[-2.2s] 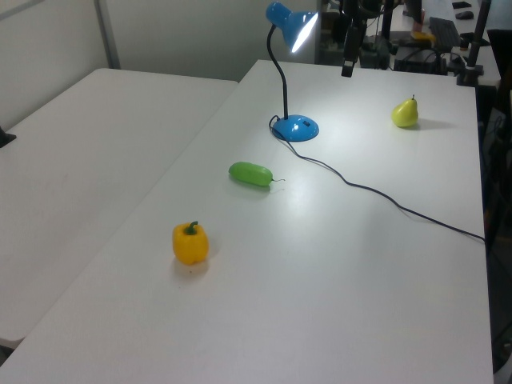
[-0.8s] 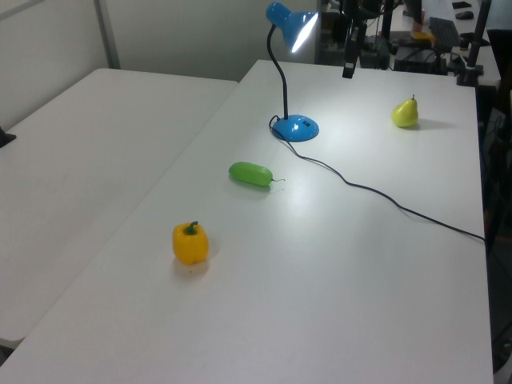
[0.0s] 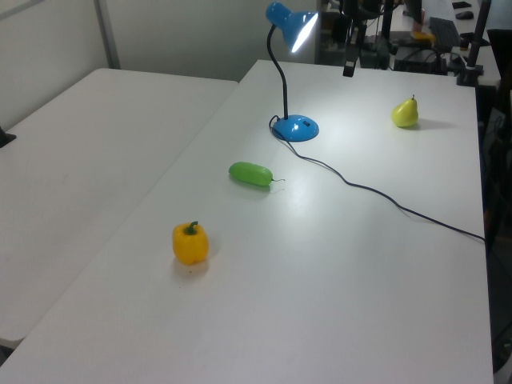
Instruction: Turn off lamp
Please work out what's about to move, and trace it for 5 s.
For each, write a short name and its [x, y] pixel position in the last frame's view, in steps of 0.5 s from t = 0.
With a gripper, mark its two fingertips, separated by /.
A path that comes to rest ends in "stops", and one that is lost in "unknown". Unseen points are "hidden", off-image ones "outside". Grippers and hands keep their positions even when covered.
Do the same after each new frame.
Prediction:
gripper: [347, 76]/[347, 76] [347, 78]/[347, 78] [354, 82]/[353, 83] [358, 86]/[358, 86] [352, 98]/[352, 98] [341, 108]/[341, 109] [327, 107]/[327, 107] [315, 104]/[315, 104] [313, 106]/[313, 106] [310, 112]/[310, 113] [307, 114]/[307, 114]

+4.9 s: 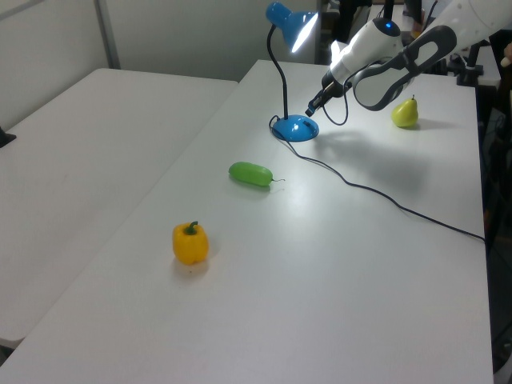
gripper: [308, 114]/[308, 114] [306, 117]/[305, 117] [306, 120]/[306, 120] [306, 121]/[306, 121] [306, 122]/[306, 122] [307, 122]/[307, 122] [325, 127]/[322, 129] [354, 113]/[341, 126] [383, 82]/[367, 95] [373, 67]/[357, 81] [360, 74]/[351, 90]

